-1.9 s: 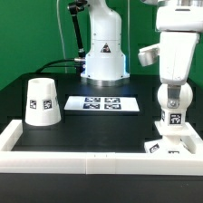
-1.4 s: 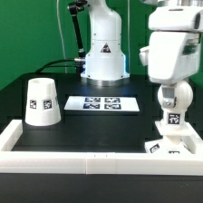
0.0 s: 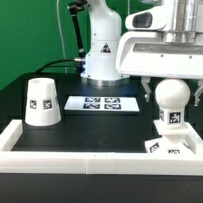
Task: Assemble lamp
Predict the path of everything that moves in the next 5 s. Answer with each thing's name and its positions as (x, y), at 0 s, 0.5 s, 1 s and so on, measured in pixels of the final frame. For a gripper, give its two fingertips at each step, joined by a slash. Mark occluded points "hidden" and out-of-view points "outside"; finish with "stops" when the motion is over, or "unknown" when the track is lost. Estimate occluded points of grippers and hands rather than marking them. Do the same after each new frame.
gripper: (155, 102)/(188, 104) (160, 101)/(189, 107) (161, 100)/(188, 108) (166, 90)/(201, 96) (164, 69)/(201, 71) (122, 65)/(157, 66) (113, 73)/(147, 75) (98, 74)/(130, 75) (62, 72)/(92, 72) (53, 71)/(83, 72) (48, 75)/(77, 75)

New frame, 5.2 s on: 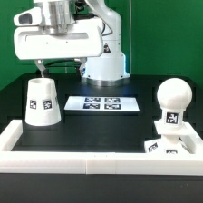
white lamp shade: (43, 103) (43, 103) (43, 103) (44, 103) (48, 101) (62, 93) (90, 73) (99, 69) (110, 63) (138, 51) (161, 51)
gripper: (48, 77)/(76, 76) (44, 80)/(73, 80) (43, 85)/(72, 85) (50, 85)/(65, 85) (57, 85)/(59, 85) (72, 75)/(74, 75) (101, 54)/(103, 54) (109, 49)/(111, 49) (124, 41)/(127, 41) (157, 23)/(160, 23) (187, 22)/(190, 21)

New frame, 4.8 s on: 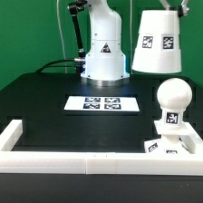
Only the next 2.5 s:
white lamp shade: (158, 43) (164, 63) (170, 83) (170, 98) (168, 107) (168, 107)
white lamp base: (170, 144) (169, 144) (168, 143) (166, 142) stops
gripper: (178, 17)/(181, 17) (192, 36)/(195, 36) (191, 59)/(194, 59) (185, 71)/(188, 71) (160, 71)/(193, 69) (147, 53)/(184, 53)

